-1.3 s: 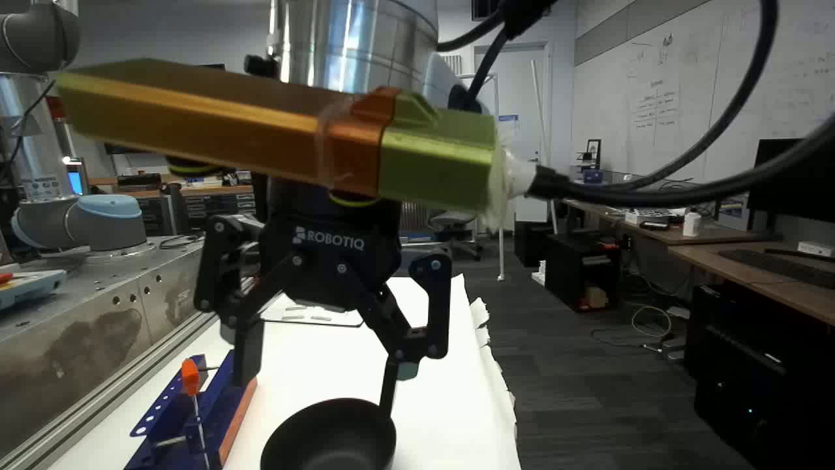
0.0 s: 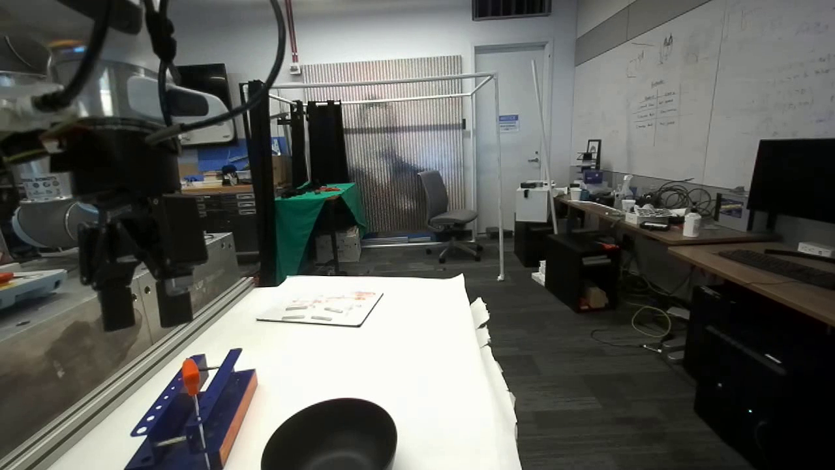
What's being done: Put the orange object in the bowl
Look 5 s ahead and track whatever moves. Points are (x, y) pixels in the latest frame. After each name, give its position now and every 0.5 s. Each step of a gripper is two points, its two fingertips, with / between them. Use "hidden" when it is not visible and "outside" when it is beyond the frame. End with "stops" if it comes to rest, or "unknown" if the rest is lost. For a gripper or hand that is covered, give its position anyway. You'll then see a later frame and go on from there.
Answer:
orange T-handle hex key: (194, 396) (194, 396) (194, 396) (194, 396) (194, 383) (194, 350) (194, 318) (263, 319) (292, 343) (290, 373) (287, 402)
gripper: (179, 325)/(125, 329) (180, 333)/(109, 355) (184, 346)/(106, 370) (214, 364)/(140, 389) (224, 384)/(179, 400) (212, 378)/(197, 384) (200, 319)/(184, 325) (262, 289)/(249, 297) (334, 362)/(324, 371) (326, 398)/(317, 411) (296, 390)/(286, 405)

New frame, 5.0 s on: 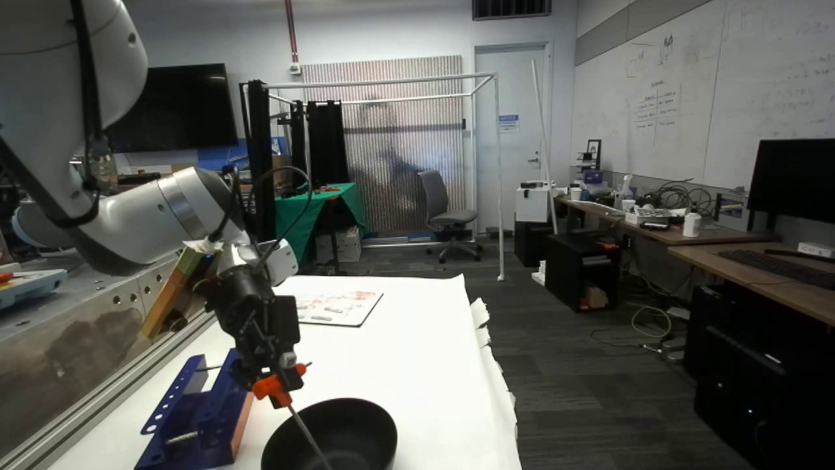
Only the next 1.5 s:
orange T-handle hex key: (287, 402) hidden (321, 469) (321, 469)
gripper: (296, 390)/(286, 405) (296, 363)/(266, 405) (281, 335)/(237, 378) (248, 277)/(194, 306)

